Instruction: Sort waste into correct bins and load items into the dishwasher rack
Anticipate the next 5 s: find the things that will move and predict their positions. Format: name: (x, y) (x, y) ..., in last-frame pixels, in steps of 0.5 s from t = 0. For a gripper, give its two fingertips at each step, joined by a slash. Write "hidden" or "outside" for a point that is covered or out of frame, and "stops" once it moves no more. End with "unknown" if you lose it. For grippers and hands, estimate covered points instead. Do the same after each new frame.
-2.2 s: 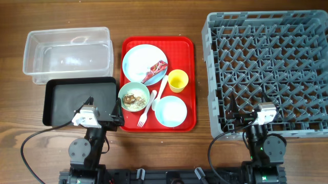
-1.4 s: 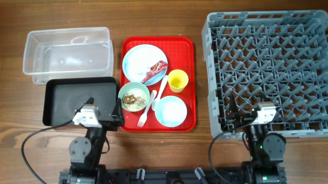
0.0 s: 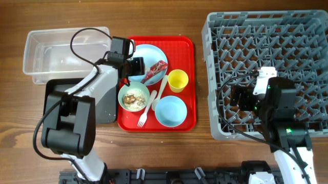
crumpled white napkin: (140, 66) hidden (91, 64) stops
red snack wrapper: (155, 71) (155, 71) (155, 71) (158, 67) (125, 47) (88, 34) (72, 59) stops
green bowl: (134, 97) (134, 97) (134, 97) (134, 97) (134, 97) (134, 97) (134, 96) (131, 95) (109, 94) (100, 94) (101, 92)
rice and food scraps: (134, 100) (134, 100) (134, 100) (134, 100) (134, 100) (134, 100) (134, 100) (130, 99) (106, 98) (96, 106) (96, 110)
light blue plate: (145, 64) (145, 64) (145, 64) (144, 58) stops
robot's left gripper: (131, 67)/(145, 66) (107, 48)/(107, 48) (136, 58)/(156, 65) (150, 72)/(156, 75) (152, 74)/(152, 74) (86, 52)/(91, 51) (131, 77)/(154, 75) (152, 94)/(152, 94) (120, 86)/(121, 86) (104, 90)/(104, 90) (97, 79)/(97, 79)

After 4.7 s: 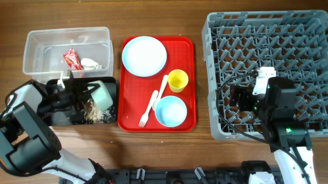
green bowl: (100, 95) (101, 90) (105, 89) (120, 90) (135, 91) stops
yellow cup: (178, 81) (178, 81) (178, 81) (178, 81) (178, 81) (178, 81) (182, 80) (189, 79) (195, 77) (199, 75) (250, 84)
robot's left gripper: (100, 86)/(100, 86) (96, 78)/(96, 78) (96, 78)/(96, 78) (131, 82)/(131, 82) (149, 92)/(154, 92) (155, 65)/(169, 65) (170, 77)/(170, 77) (177, 63)/(178, 63) (195, 80)/(195, 80) (186, 74)/(189, 71) (120, 75)/(130, 69)
robot's right gripper: (232, 87)/(259, 87) (232, 87)/(259, 87) (232, 87)/(259, 88) (232, 87)/(259, 88) (232, 87)/(259, 88) (232, 87)/(259, 88) (231, 87)/(258, 87) (200, 91)/(214, 78) (197, 88)/(201, 73) (198, 83)/(203, 73) (246, 82)/(264, 86)

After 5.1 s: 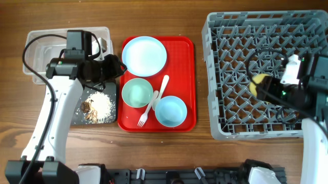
green bowl: (137, 93) (137, 93) (137, 93) (137, 93) (137, 93) (137, 93) (137, 93) (137, 93) (137, 93) (138, 92) (156, 79)
yellow cup: (262, 86) (263, 102) (259, 103) stops
light blue bowl: (171, 111) (171, 111) (171, 111) (171, 111) (180, 100) (224, 53) (255, 17) (238, 28) hidden hidden (222, 47)
robot's left gripper: (115, 74)/(126, 68) (113, 75)/(124, 70) (94, 89)/(111, 81) (84, 92)/(107, 80) (69, 97)/(91, 81) (69, 96)/(91, 81) (69, 95)/(91, 79) (69, 94)/(91, 79) (68, 94)/(91, 77) (52, 105)/(72, 85) (53, 105)/(73, 85)
robot's right gripper: (258, 87)/(276, 93) (256, 97)/(278, 105) (246, 75)/(271, 82) (177, 96)/(194, 89) (184, 106)/(187, 105) (224, 47)/(224, 47) (264, 20)/(264, 20) (248, 31)/(248, 31) (214, 43)/(234, 40) (143, 92)/(158, 87) (161, 83)/(161, 83)

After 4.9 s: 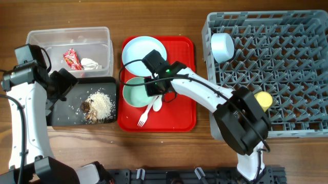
green bowl: (138, 92) (230, 25) (279, 17) (270, 30) hidden (247, 45) stops
white plastic spoon: (160, 94) (163, 95) (163, 95) (163, 95) (163, 95) (163, 95) (166, 94) (184, 85) (214, 80) (221, 97) (220, 102)
robot's right gripper: (153, 89)/(153, 89) (255, 27)/(255, 27) (288, 19)/(289, 19) (268, 31)/(270, 30) (237, 37)/(257, 35) (156, 88)/(173, 86) (164, 95)/(172, 96) (175, 96)/(176, 96) (224, 76)/(225, 76) (219, 92)/(232, 92) (150, 94)/(164, 90)

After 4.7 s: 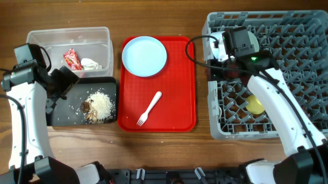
white plastic fork: (149, 109) (150, 109) (176, 94) (210, 85) (222, 86) stops
light blue plate: (144, 56) (144, 56) (144, 56) (144, 56) (144, 56) (144, 56) (157, 62) (187, 67) (253, 64) (256, 62) (252, 66)
robot's right gripper: (208, 72)/(221, 72) (142, 107)/(156, 105) (165, 102)/(166, 102) (227, 87)/(227, 87) (214, 77)/(224, 78) (154, 60)/(169, 59) (167, 65)/(172, 66) (206, 58)/(206, 58) (282, 60)/(282, 60) (268, 58)/(268, 58) (260, 59)/(263, 58)

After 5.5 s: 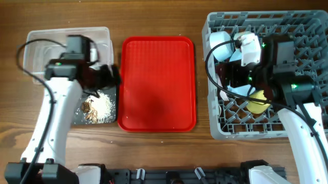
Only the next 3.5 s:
robot's left gripper: (93, 88)/(118, 78) (88, 106)/(116, 101) (87, 111)/(114, 106) (87, 111)/(114, 107) (87, 111)/(114, 107) (86, 112)/(113, 108) (87, 93)/(113, 94) (93, 97)/(119, 99)
robot's right gripper: (217, 67)/(238, 63) (223, 104)/(250, 101) (222, 104)/(249, 101) (226, 94)/(256, 87) (222, 98)/(250, 91) stops

